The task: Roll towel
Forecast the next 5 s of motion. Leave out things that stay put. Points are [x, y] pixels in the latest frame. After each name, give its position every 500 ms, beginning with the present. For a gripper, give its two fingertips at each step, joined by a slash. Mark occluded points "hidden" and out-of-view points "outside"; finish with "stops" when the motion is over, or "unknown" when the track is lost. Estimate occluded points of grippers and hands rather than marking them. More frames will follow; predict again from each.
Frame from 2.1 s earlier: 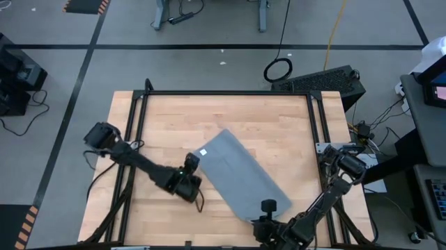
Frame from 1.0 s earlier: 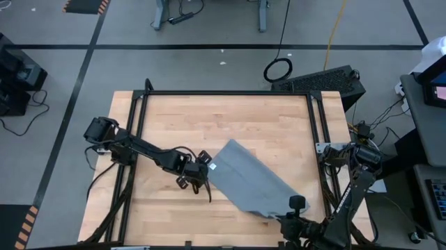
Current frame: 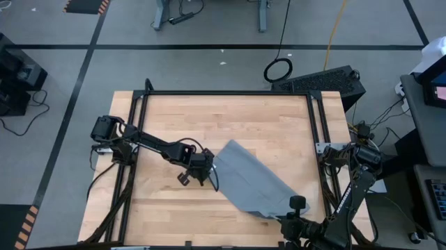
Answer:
blue-grey towel: [254, 181] [238, 179] [226, 179] [223, 185] [223, 189] [225, 173] [226, 161] [227, 180] [231, 188] [236, 185] [236, 161]
robot's left gripper: [204, 170]/[202, 172] [191, 175]/[190, 175] [174, 177]/[173, 178] [164, 186]/[164, 187] [173, 202]/[173, 202] [176, 184]/[176, 185] [173, 154]/[174, 155] [178, 185]/[179, 186] [181, 187]/[181, 188] [193, 174]/[194, 175] [196, 142]/[197, 143]
robot's right gripper: [276, 216]/[276, 216] [266, 206]/[266, 206] [256, 203]/[256, 203] [247, 193]/[247, 193] [253, 212]/[253, 212] [265, 198]/[265, 198] [265, 160]/[265, 160] [260, 191]/[260, 191] [269, 202]/[269, 202] [268, 184]/[268, 184] [267, 154]/[267, 154]

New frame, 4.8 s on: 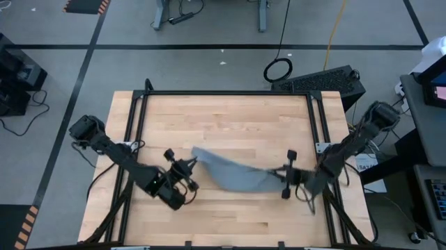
blue-grey towel: [239, 175] [231, 133] [231, 167] [232, 174] [232, 181] [232, 180] [232, 187] [232, 198] [232, 195] stops
robot's left gripper: [198, 157]/[198, 158] [188, 121]/[188, 122] [180, 170]/[180, 171] [181, 198]/[182, 199] [182, 192]/[182, 193] [183, 183]/[183, 183] [183, 196]/[183, 196] [180, 209]/[180, 210] [178, 197]/[178, 198] [179, 200]/[179, 200] [180, 194]/[181, 201]
robot's right gripper: [267, 170]/[267, 170] [272, 130]/[272, 130] [271, 165]/[271, 165] [277, 188]/[277, 188] [275, 186]/[275, 186] [274, 174]/[274, 174] [276, 186]/[276, 186] [279, 194]/[279, 194] [276, 183]/[276, 183] [275, 179]/[275, 179] [276, 178]/[277, 173]

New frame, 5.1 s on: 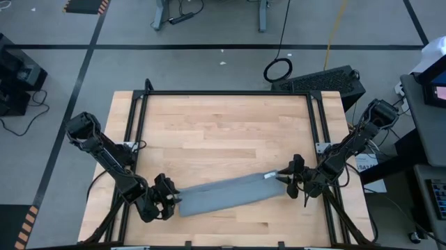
blue-grey towel: [232, 193] [231, 192] [231, 192] [231, 192] [227, 192] [225, 192] [224, 192] [223, 192] [221, 191] [219, 188] [217, 184]
robot's left gripper: [180, 194]/[182, 201] [181, 188]/[183, 197] [194, 192]/[195, 198] [201, 196]/[201, 198] [197, 193]/[197, 195] [194, 195]/[195, 197] [206, 201]/[206, 203] [200, 203]/[201, 205] [189, 207]/[189, 209] [181, 186]/[182, 188] [182, 152]/[183, 153]
robot's right gripper: [276, 178]/[277, 173] [282, 175]/[283, 169] [263, 180]/[263, 180] [259, 180]/[259, 180] [253, 184]/[253, 184] [252, 183]/[252, 183] [238, 197]/[238, 197] [236, 198]/[236, 198] [241, 195]/[241, 195] [244, 198]/[244, 198] [234, 205]/[234, 205]

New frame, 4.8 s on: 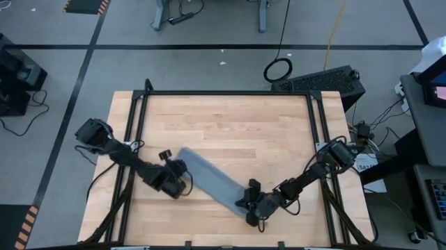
blue-grey towel: [217, 183] [218, 184] [220, 186] [221, 183] [222, 178] [221, 177] [221, 175] [224, 172] [225, 172] [226, 171] [228, 167]
robot's left gripper: [180, 163]/[181, 164] [184, 152]/[185, 153] [185, 173]/[186, 175] [184, 151]/[185, 153] [191, 138]/[192, 140] [197, 161]/[198, 163] [202, 155]/[203, 157] [208, 139]/[209, 141] [209, 156]/[209, 158] [209, 154]/[210, 155] [211, 143]/[212, 144]
robot's right gripper: [237, 205]/[237, 205] [232, 202]/[232, 202] [245, 201]/[245, 201] [244, 204]/[244, 204] [242, 200]/[242, 200] [246, 204]/[246, 204] [246, 204]/[246, 204] [242, 202]/[242, 202] [237, 185]/[237, 185] [233, 166]/[233, 166] [235, 162]/[235, 162]

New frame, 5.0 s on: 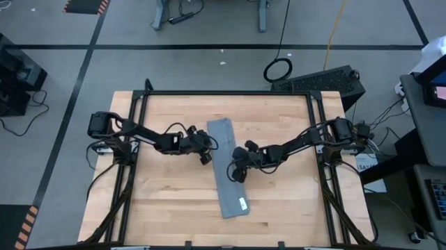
robot's left gripper: [211, 143]/[212, 144] [213, 164]/[213, 166] [213, 180]/[213, 182] [216, 163]/[216, 165] [216, 176]/[216, 178] [206, 204]/[203, 216] [213, 208]/[208, 219] [215, 207]/[208, 215] [217, 205]/[211, 210] [217, 206]/[211, 210] [219, 208]/[215, 210]
robot's right gripper: [235, 162]/[235, 162] [235, 165]/[235, 165] [234, 181]/[234, 181] [245, 206]/[245, 206] [246, 218]/[246, 214] [237, 221]/[236, 210] [229, 219]/[228, 208] [228, 220]/[228, 209] [229, 221]/[228, 210] [233, 220]/[233, 209] [234, 222]/[234, 210]

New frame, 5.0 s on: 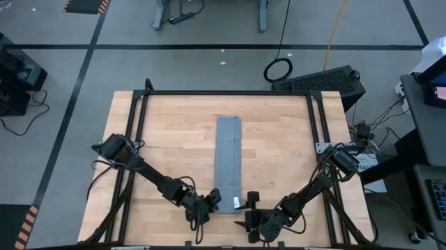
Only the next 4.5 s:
blue-grey towel: [228, 165] [229, 161] [229, 161] [229, 161] [229, 158] stops
robot's left gripper: [219, 208]/[215, 210] [218, 205]/[218, 206] [219, 205]/[218, 205] [219, 205]/[218, 205] [220, 199]/[220, 200] [219, 193]/[217, 202] [223, 196]/[223, 210] [224, 191]/[225, 202] [226, 197]/[226, 198] [226, 195]/[226, 196]
robot's right gripper: [234, 222]/[234, 210] [243, 221]/[242, 210] [240, 214]/[240, 203] [237, 207]/[238, 201] [235, 204]/[235, 204] [235, 201]/[235, 200] [232, 197]/[232, 197] [231, 196]/[231, 196] [231, 199]/[231, 198] [242, 215]/[243, 203]

